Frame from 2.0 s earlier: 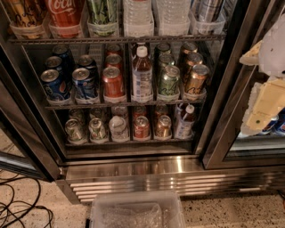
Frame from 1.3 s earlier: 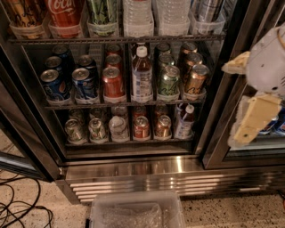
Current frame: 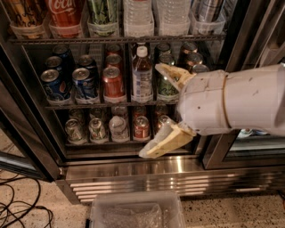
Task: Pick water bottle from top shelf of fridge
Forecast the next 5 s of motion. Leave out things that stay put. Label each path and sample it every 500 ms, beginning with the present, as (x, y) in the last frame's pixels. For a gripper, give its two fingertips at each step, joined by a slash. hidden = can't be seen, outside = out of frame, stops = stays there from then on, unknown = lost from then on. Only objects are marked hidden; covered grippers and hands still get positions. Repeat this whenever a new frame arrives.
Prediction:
robot gripper with yellow fingers: (140, 155)/(156, 66) (111, 138)/(151, 57) (92, 121)/(150, 47) (94, 112)/(155, 43) (109, 95)/(176, 37) (130, 74)/(205, 30) (114, 67)/(187, 24) (80, 67)/(147, 19) (44, 62)/(110, 20) (46, 49)/(111, 14) (45, 49)/(118, 16)

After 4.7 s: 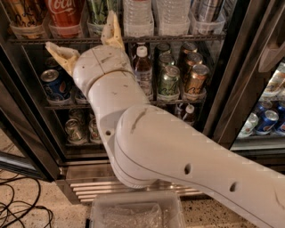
robot gripper with yellow fingers: (47, 45)/(112, 12) (44, 52)/(121, 17) (53, 46)/(130, 17) (69, 33)/(138, 13) (84, 21)/(146, 9) (87, 16)/(150, 8) (89, 7)/(153, 3) (94, 3)/(149, 1) (98, 5)/(152, 3) (99, 6)/(151, 4) (102, 4)/(152, 0)

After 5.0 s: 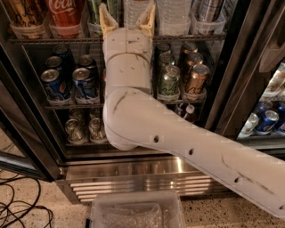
clear plastic water bottle: (138, 11) (138, 11) (138, 11) (138, 11) (138, 11) (138, 11) (138, 11) (138, 10) (138, 9) (139, 4) hidden
robot gripper with yellow fingers: (102, 4)/(152, 0) (108, 2)/(158, 0) (111, 1)/(160, 0) (114, 0)/(162, 0) (116, 0)/(163, 0) (116, 0)/(161, 0) (120, 0)/(157, 0) (123, 0)/(153, 0) stops

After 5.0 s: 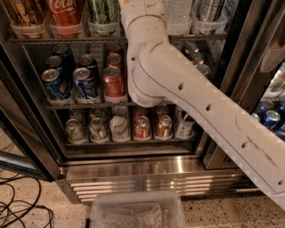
clear plastic water bottle: hidden hidden hidden hidden (100, 1) (102, 6) (108, 14) (113, 25) (117, 37) (123, 54) (126, 65)
robot gripper with yellow fingers: (124, 0)/(153, 0) (124, 0)/(153, 0) outside outside outside outside (73, 0)/(128, 0) (80, 19)/(132, 18) (88, 38)/(135, 36) (95, 60)/(140, 57) (98, 71)/(142, 69)

